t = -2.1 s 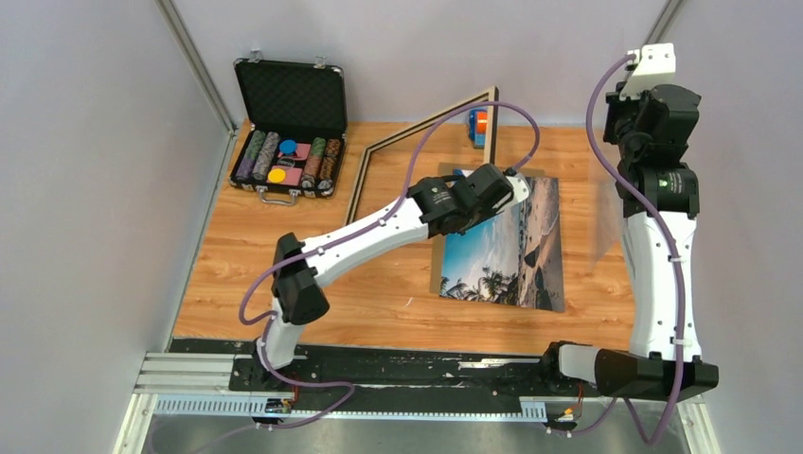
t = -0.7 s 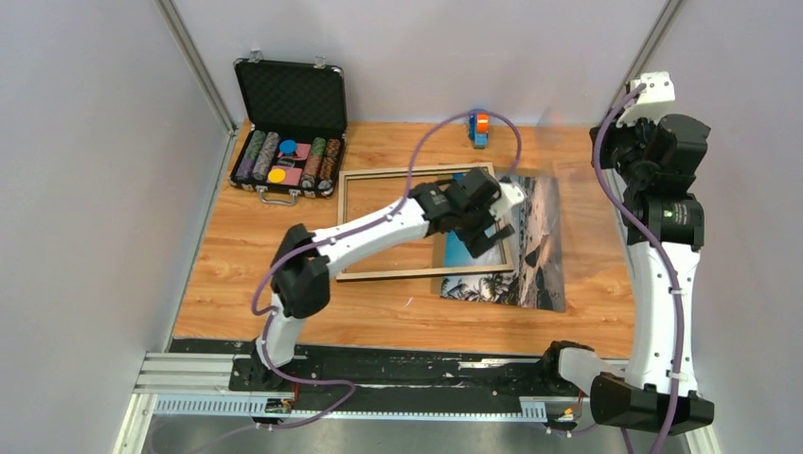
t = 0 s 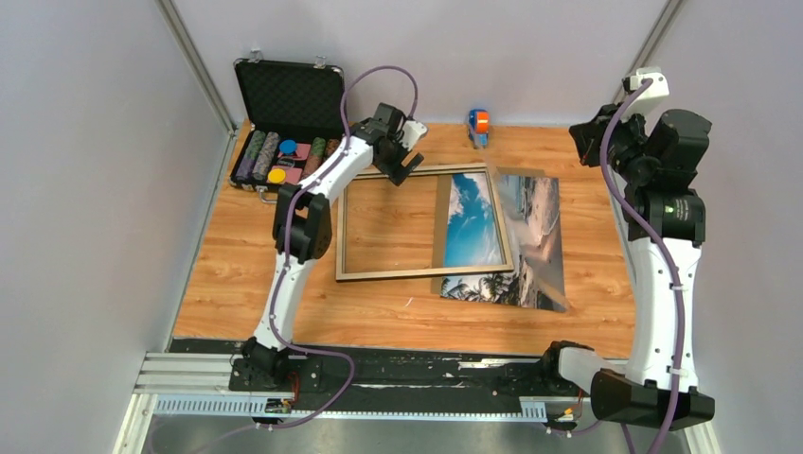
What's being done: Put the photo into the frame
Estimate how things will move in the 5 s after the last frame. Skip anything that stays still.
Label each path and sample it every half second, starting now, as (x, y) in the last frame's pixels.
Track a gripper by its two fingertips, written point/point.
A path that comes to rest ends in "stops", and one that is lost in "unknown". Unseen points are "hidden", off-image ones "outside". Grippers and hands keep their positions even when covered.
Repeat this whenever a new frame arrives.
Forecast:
wooden picture frame: (425, 222) (422, 218) (422, 218) (422, 218) (426, 225) (433, 232) (438, 237) (430, 240) (419, 249) (409, 236) (410, 223)
clear plastic sheet: (552, 216) (542, 226) (521, 240) (517, 243) (516, 242) (513, 239) (509, 235) (503, 233) (493, 229) (484, 224) (478, 220)
robot's left gripper: (383, 163)/(403, 182) (383, 167)/(400, 188) (383, 160)/(399, 183) (389, 161)/(401, 185) (392, 174)/(401, 195) (390, 193)/(397, 205) (384, 204)/(384, 204) (370, 220)/(370, 220) (358, 238)/(358, 238) (339, 240)/(339, 240) (352, 230)/(356, 230)
robot's right gripper: (572, 127)/(573, 127) (562, 138)/(563, 137) (528, 197)/(537, 195) (527, 196)/(535, 194) (528, 196)/(534, 195) (527, 200)/(533, 199) (528, 207)/(533, 207) (527, 210)/(536, 209) (519, 213)/(545, 209) stops

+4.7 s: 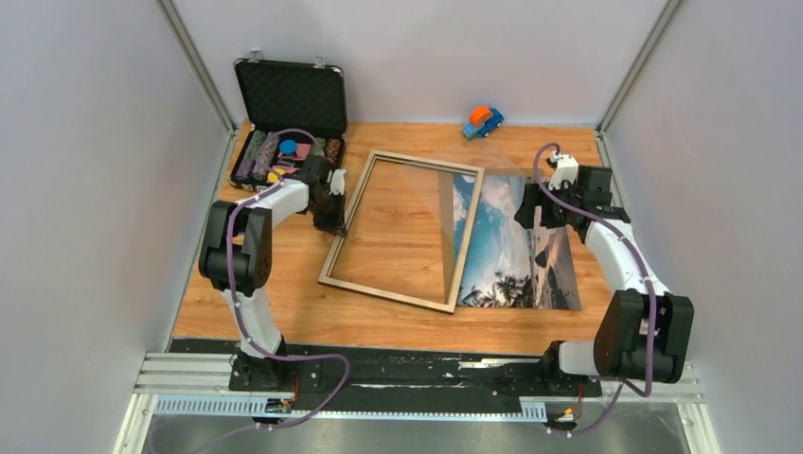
wooden picture frame: (404, 229) (413, 219) (415, 219) (425, 219) stops
robot's left gripper: (345, 235)/(345, 235) (351, 229)/(368, 227) (357, 226)/(385, 223) (417, 213)/(440, 208) (437, 210)/(457, 202) (451, 209)/(459, 203) (458, 204)/(461, 202) (455, 204)/(455, 204) (433, 206)/(433, 206) (419, 221)/(419, 221) (418, 232)/(418, 232)
robot's right gripper: (515, 217)/(542, 213) (517, 200)/(544, 198) (527, 178)/(552, 178) (523, 169)/(546, 170) (523, 163)/(544, 164) (525, 163)/(546, 165) (525, 170)/(545, 173) (530, 170)/(550, 173) (535, 166)/(560, 168) (521, 196)/(540, 201) (520, 204)/(537, 208)

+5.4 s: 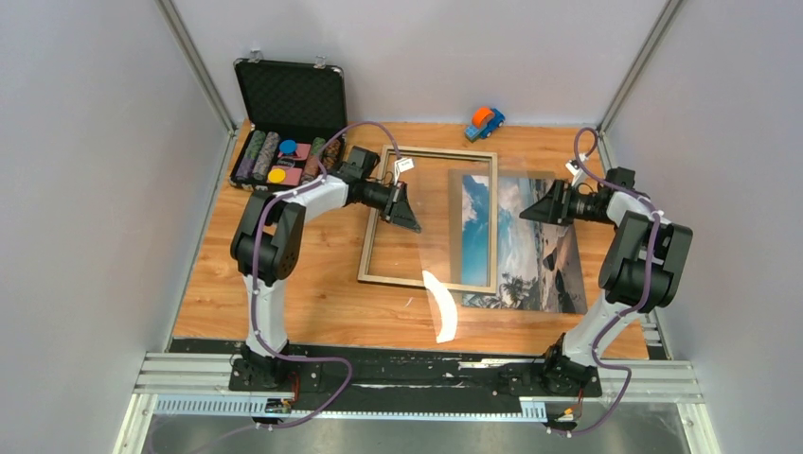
clear plastic sheet: (477, 238) (479, 235) (480, 232) (479, 230) (487, 231) (488, 228) (476, 222) (470, 215) (466, 209) (462, 204) (454, 203)
robot's left gripper: (420, 229)/(420, 229) (419, 220)/(419, 220) (417, 218)/(417, 218) (416, 214)/(416, 214) (407, 207)/(418, 208) (383, 205)/(401, 204) (359, 197)/(384, 200) (351, 206)/(377, 208) (360, 220)/(377, 219) (371, 227)/(376, 226) (370, 238)/(374, 237)
robot's right gripper: (521, 214)/(532, 216) (519, 224)/(525, 226) (526, 226)/(527, 226) (527, 224)/(527, 224) (529, 214)/(529, 214) (527, 207)/(527, 208) (519, 200)/(519, 200) (515, 205)/(515, 206) (510, 186)/(510, 187) (506, 177)/(506, 177) (501, 174)/(500, 175)

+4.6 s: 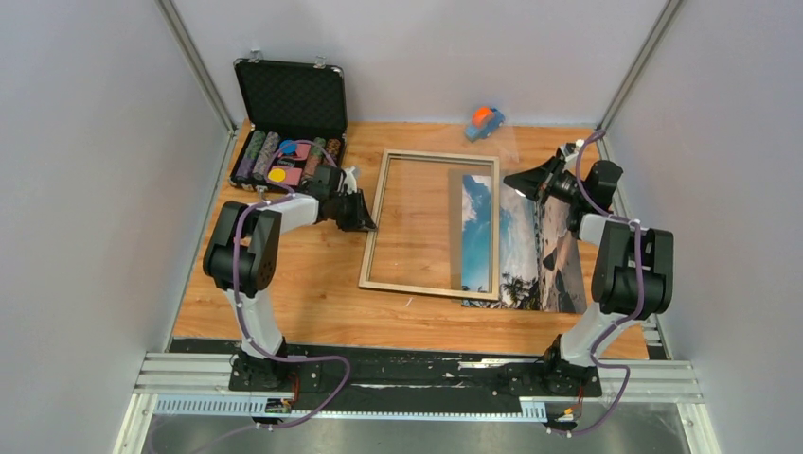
clear plastic sheet: (460, 203) (452, 203) (442, 211) (440, 214) (438, 219) (438, 222) stops
robot's left gripper: (372, 230)/(376, 229) (369, 243)/(373, 242) (373, 247)/(389, 239) (367, 242)/(390, 232) (356, 237)/(379, 226) stops
robot's right gripper: (505, 176)/(505, 177) (497, 176)/(497, 177) (487, 187)/(487, 188) (484, 191)/(484, 192) (481, 194)/(481, 195) (479, 196)/(479, 196) stops

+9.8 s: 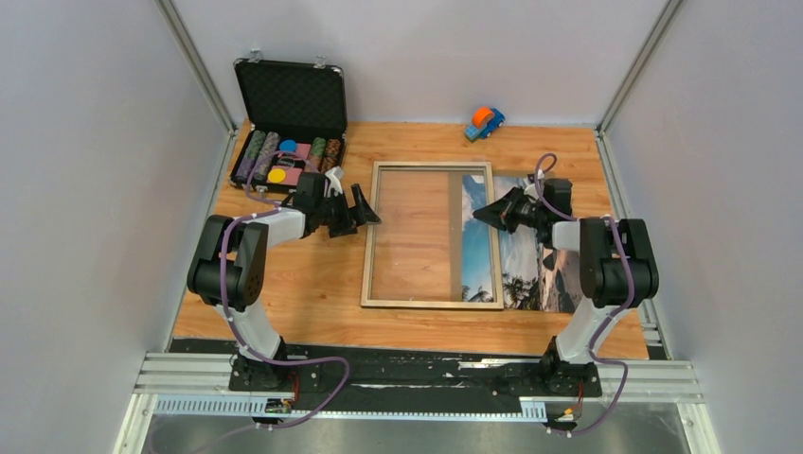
robot's right gripper: (473, 212)/(474, 213) (471, 212)/(472, 215) (465, 212)/(471, 220) (463, 212)/(472, 220) (464, 215)/(474, 223) (466, 214)/(477, 222) (469, 214)/(481, 221) (471, 214)/(484, 220) (475, 212)/(488, 218) (477, 208)/(491, 214) (482, 207)/(496, 212)

